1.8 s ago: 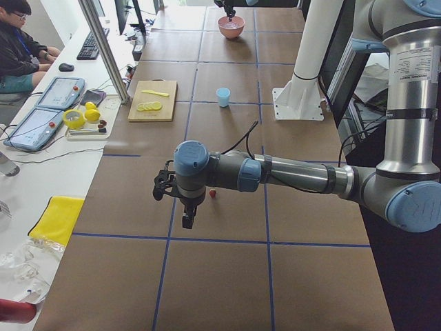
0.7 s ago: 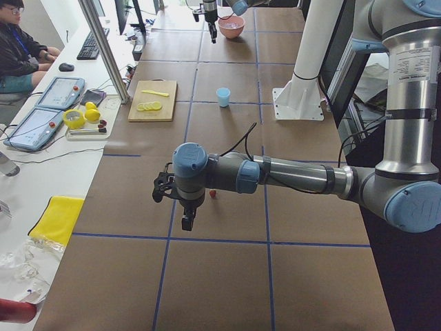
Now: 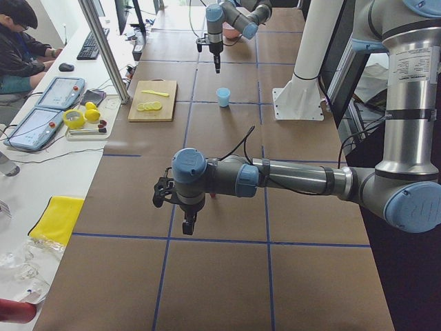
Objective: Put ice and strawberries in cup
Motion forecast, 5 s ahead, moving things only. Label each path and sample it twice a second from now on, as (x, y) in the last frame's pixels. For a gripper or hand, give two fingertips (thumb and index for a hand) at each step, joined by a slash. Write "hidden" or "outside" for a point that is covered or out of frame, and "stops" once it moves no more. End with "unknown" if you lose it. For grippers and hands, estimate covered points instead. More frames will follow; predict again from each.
robot's left gripper: (191, 230)/(196, 205) (191, 230)/(196, 205) (191, 230)/(196, 206) (191, 230)/(197, 206) (191, 230)/(197, 206) (191, 230)/(197, 206) (190, 227)/(196, 203) (190, 217)/(195, 195) (199, 204)/(201, 184) (206, 197)/(208, 178) (210, 196)/(211, 179)
robot's right gripper: (216, 72)/(216, 70) (218, 82)/(218, 79) (222, 87)/(222, 84) (224, 91)/(223, 88) (224, 93)/(223, 89) (224, 94)/(223, 87) (220, 91)/(219, 81) (211, 73)/(211, 64) (208, 54)/(207, 46) (208, 41)/(206, 33) (207, 28)/(204, 20)

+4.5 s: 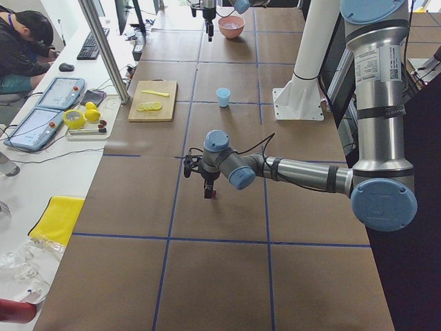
robot's left gripper: (206, 197)/(207, 178) (210, 196)/(211, 179) (209, 200)/(210, 183) (209, 200)/(210, 183) (210, 200)/(211, 184) (211, 199)/(212, 185) (211, 196)/(212, 189) (213, 183)/(213, 178) (207, 148)/(207, 143) (213, 115)/(212, 111) (223, 98)/(222, 94)
robot's right gripper: (208, 41)/(206, 33) (207, 28)/(204, 21) (207, 23)/(204, 15) (207, 23)/(204, 15) (207, 23)/(204, 15) (207, 23)/(204, 15) (208, 22)/(204, 15) (208, 22)/(204, 15) (208, 16)/(205, 10) (208, 7)/(205, 2) (209, 6)/(206, 1)

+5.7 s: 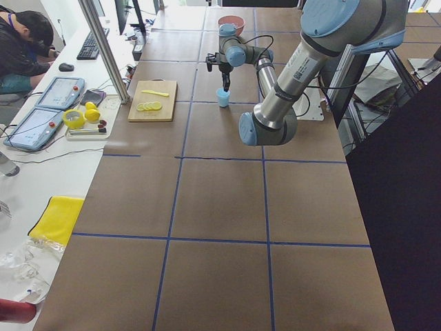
hand on the left: (52, 63)/(54, 64) (52, 63)/(54, 64) (52, 63)/(54, 64) (52, 63)/(54, 64) (52, 63)/(54, 64) (52, 63)/(54, 64) (52, 63)/(54, 64) (49, 64)/(53, 66) (46, 66)/(50, 67) (43, 67)/(48, 69) (41, 68)/(46, 71)
hand on the right: (57, 54)/(60, 54) (57, 54)/(60, 54) (57, 54)/(60, 54) (57, 54)/(60, 54) (57, 54)/(60, 54) (57, 54)/(60, 54) (57, 54)/(60, 55) (49, 52)/(52, 54) (40, 51)/(42, 53) (31, 49)/(33, 52) outside
robot's left gripper: (225, 91)/(224, 87) (226, 90)/(225, 86) (226, 91)/(224, 85) (223, 92)/(221, 82) (213, 97)/(212, 86) (199, 110)/(201, 98) (181, 134)/(187, 120) (167, 168)/(176, 150) (169, 206)/(178, 185) (179, 229)/(187, 206) (179, 232)/(186, 209)

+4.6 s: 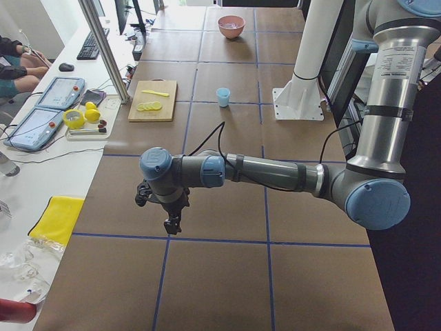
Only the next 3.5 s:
robot's left gripper: (179, 231)/(187, 207) (179, 233)/(186, 210) (180, 237)/(187, 213) (182, 239)/(187, 215) (183, 245)/(187, 220) stops

